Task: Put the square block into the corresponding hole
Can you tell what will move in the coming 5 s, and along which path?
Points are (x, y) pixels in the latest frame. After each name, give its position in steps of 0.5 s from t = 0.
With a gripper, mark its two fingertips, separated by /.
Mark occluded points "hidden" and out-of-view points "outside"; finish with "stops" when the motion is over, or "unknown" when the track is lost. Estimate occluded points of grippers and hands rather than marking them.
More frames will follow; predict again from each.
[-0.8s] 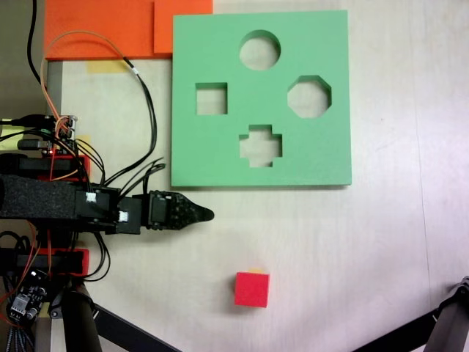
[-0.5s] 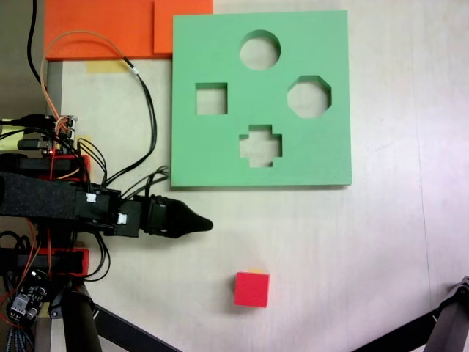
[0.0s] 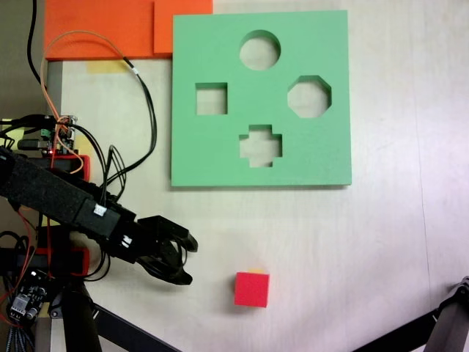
red square block: (251, 290) (251, 290) (251, 290) (251, 290) (252, 288) (247, 265) (231, 203) (212, 108) (209, 91) stops
gripper: (193, 280)/(196, 259) (204, 303)/(210, 282) (224, 344)/(231, 294) (247, 326)/(247, 277) (247, 309)/(248, 278) (240, 301)/(241, 274) (225, 215)/(222, 186) (208, 128)/(205, 102) (207, 113)/(205, 87) stops

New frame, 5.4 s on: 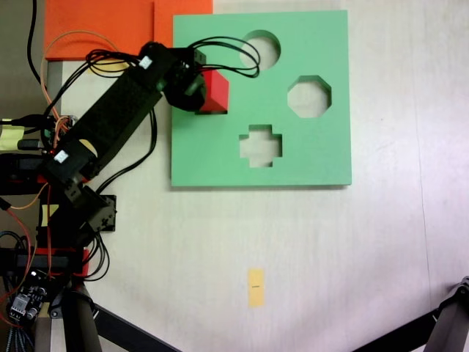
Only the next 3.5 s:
gripper: (202, 111)/(202, 85) (199, 115)/(199, 90) (214, 133)/(211, 96) (223, 115)/(193, 79) (242, 186)/(212, 195) (219, 214)/(195, 219) (213, 213)/(194, 217) (211, 213)/(193, 217)

